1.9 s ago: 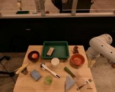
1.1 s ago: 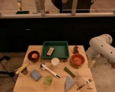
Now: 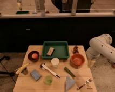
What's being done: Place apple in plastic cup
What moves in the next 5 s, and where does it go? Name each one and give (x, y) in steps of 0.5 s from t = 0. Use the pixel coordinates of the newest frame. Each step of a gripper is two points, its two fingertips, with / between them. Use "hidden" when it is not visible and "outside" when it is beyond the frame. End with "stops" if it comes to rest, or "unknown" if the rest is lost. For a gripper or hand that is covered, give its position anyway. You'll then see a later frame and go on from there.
robot's right gripper: (89, 67)/(86, 54) (88, 67)/(85, 54) (87, 66)/(83, 53) (80, 64)/(72, 51) (72, 62)/(61, 53) (71, 62)/(60, 53) (69, 61)/(57, 53) (62, 57)/(49, 51) (57, 55)/(45, 51) (52, 55)/(39, 51) (49, 55)/(36, 51)

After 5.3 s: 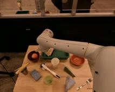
robot's right gripper: (48, 55)/(36, 51) (48, 55)/(35, 51) (41, 55)/(29, 51) (37, 54)/(25, 52) (36, 55)/(25, 52) (36, 55)/(25, 53) (35, 56)/(27, 54) (37, 56)/(28, 54) (38, 57)/(30, 55) (39, 58)/(29, 56) (37, 58)/(32, 57)

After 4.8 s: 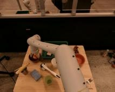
small red apple: (35, 56) (35, 56) (34, 54) (34, 55) (35, 57) (36, 59) (37, 63) (42, 69) (44, 72) (45, 74) (46, 75)
robot's right gripper: (38, 58)/(31, 57) (35, 58)/(34, 57) (34, 55)/(33, 55) (33, 53)/(32, 53) (34, 56)/(33, 56) (35, 59)/(35, 59) (38, 64)/(37, 64) (40, 69)/(39, 69) (43, 73)/(42, 73) (45, 74)/(44, 74) (45, 76)/(44, 75)

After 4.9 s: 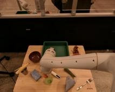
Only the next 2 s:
small red apple: (46, 75) (46, 76) (47, 78) (47, 79) (47, 79)
robot's right gripper: (45, 75)/(44, 75) (45, 77)/(44, 77) (46, 78)/(45, 78) (46, 79)/(46, 79) (47, 80)/(45, 79)

